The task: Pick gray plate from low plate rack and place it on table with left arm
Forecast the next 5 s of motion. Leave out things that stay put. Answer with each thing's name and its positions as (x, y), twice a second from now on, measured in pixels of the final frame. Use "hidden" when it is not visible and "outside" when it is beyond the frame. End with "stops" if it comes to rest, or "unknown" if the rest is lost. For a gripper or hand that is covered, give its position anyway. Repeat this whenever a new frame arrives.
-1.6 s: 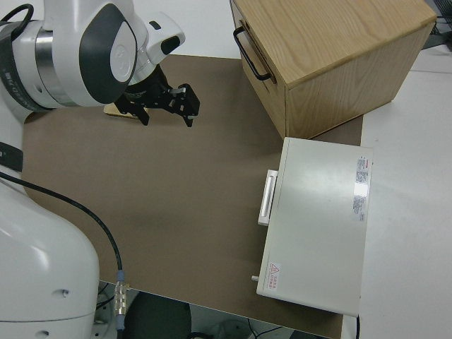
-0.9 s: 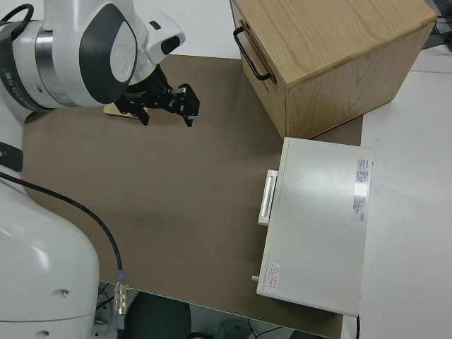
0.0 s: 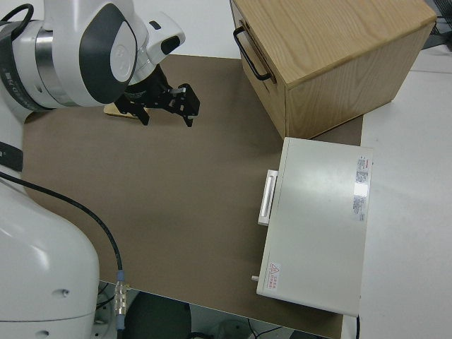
gray plate: hidden hidden hidden hidden hidden (1, 169) (4, 171) (10, 174) (14, 178) (16, 179) (18, 181)

